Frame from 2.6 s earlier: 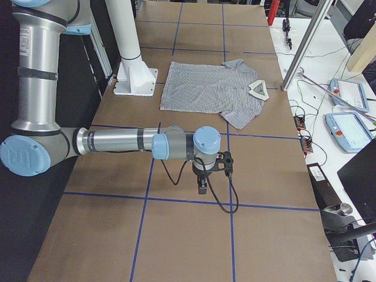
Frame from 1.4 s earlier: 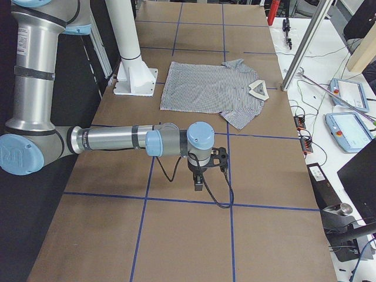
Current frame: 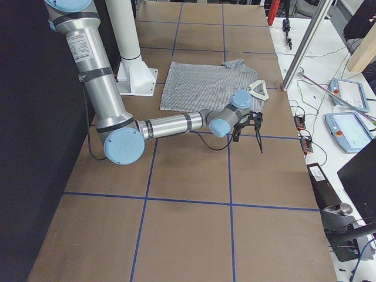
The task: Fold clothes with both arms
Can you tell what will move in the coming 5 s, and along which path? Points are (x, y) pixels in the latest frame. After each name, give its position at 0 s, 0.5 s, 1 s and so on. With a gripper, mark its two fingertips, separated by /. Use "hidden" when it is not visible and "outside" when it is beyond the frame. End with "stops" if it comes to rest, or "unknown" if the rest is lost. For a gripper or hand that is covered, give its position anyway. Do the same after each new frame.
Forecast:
robot's right gripper: (239, 125)/(236, 140) (236, 122)/(234, 135) (238, 121)/(236, 131) (240, 122)/(239, 131) (240, 125)/(239, 130) (241, 121)/(241, 121) (242, 101)/(242, 101) (243, 97)/(243, 97) (243, 98)/(243, 98) (243, 95)/(243, 97) (244, 81)/(241, 88)

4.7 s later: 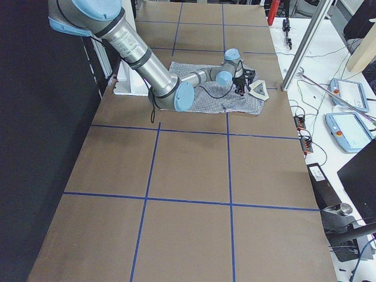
robot's left gripper: outside (216, 2)/(212, 4) (225, 17)/(222, 19) (233, 40)/(232, 45) (236, 52)/(235, 56) (239, 58)/(238, 61) (241, 58)/(240, 61) (243, 58)/(242, 61) (242, 60)/(242, 62) (242, 61)/(242, 61) (241, 59)/(241, 59)
robot's right gripper: (243, 93)/(242, 95) (241, 73)/(237, 83) (234, 77)/(228, 90) (229, 84)/(223, 97) (226, 86)/(221, 100) stops

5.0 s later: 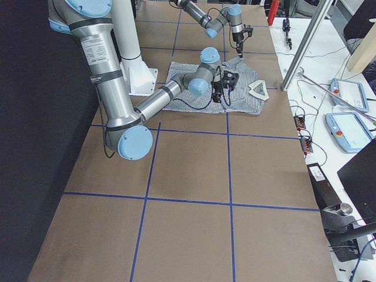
robot's left gripper: (241, 59)/(241, 59) (239, 66)/(239, 66) (241, 72)/(241, 72) (243, 73)/(243, 74) (239, 71)/(239, 73) (223, 64)/(222, 66) (216, 59)/(215, 61) (215, 59)/(214, 61) (215, 59)/(214, 61) (215, 59)/(214, 61) (203, 62)/(204, 64)
robot's right gripper: (226, 89)/(220, 102) (226, 89)/(220, 102) (226, 88)/(220, 101) (226, 88)/(221, 101) (225, 87)/(220, 100) (208, 83)/(201, 94) (179, 90)/(170, 99) (168, 99)/(160, 106) (167, 104)/(160, 109) (163, 108)/(163, 108) (163, 104)/(162, 104)

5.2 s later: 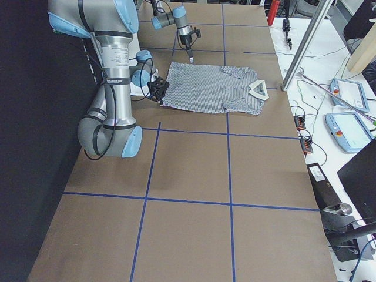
robot's left gripper: (192, 61)/(193, 63) (176, 58)/(177, 62) (172, 60)/(173, 63) (172, 61)/(172, 65) (172, 63)/(172, 65) (172, 64)/(172, 65) (171, 63)/(171, 63) (163, 59)/(163, 59) (161, 54)/(161, 54) (180, 54)/(180, 54) (208, 59)/(208, 59)
robot's right gripper: (162, 104)/(162, 105) (161, 106)/(161, 106) (161, 106)/(161, 106) (161, 106)/(161, 106) (161, 106)/(161, 106) (161, 106)/(161, 106) (160, 105)/(160, 106) (154, 105)/(153, 105) (158, 98)/(158, 98) (177, 90)/(177, 90) (206, 97)/(206, 97)

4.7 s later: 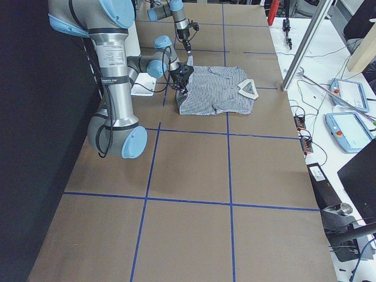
striped polo shirt: (214, 90) (220, 90) (225, 90) stops
robot's left gripper: (190, 57)/(190, 57) (219, 59)/(219, 59) (232, 61)/(232, 61) (235, 60)/(235, 60) (236, 61)/(236, 61) (236, 62)/(236, 62) (236, 62)/(237, 63) (233, 57)/(236, 61) (227, 56)/(229, 58) stops
robot's right gripper: (186, 93)/(186, 93) (216, 99)/(216, 100) (237, 108)/(237, 109) (244, 111)/(244, 111) (245, 111)/(245, 111) (243, 110)/(243, 111) (246, 107)/(242, 111) (246, 99)/(238, 108) (222, 96)/(215, 106) (214, 100)/(206, 109) (213, 108)/(205, 114)

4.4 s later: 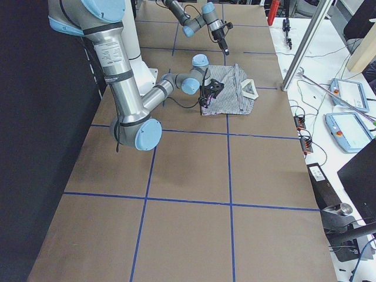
striped polo shirt: (227, 90) (227, 90) (227, 90) (226, 90) (225, 91) (216, 92) (199, 96) (184, 98) stops
robot's left gripper: (226, 55)/(228, 56) (225, 55)/(228, 56) (226, 55)/(228, 56) (226, 55)/(228, 56) (226, 55)/(228, 56) (225, 55)/(228, 56) (223, 55)/(226, 55) (205, 60)/(208, 61) (191, 64)/(193, 67) (189, 66)/(191, 70) (191, 68)/(193, 71)
robot's right gripper: (214, 98)/(206, 108) (213, 107)/(205, 113) (211, 110)/(203, 116) (207, 111)/(202, 115) (203, 113)/(203, 113) (180, 105)/(180, 105) (147, 94)/(147, 94) (160, 90)/(153, 95) (190, 88)/(179, 98) (196, 90)/(185, 101) (196, 93)/(185, 103)

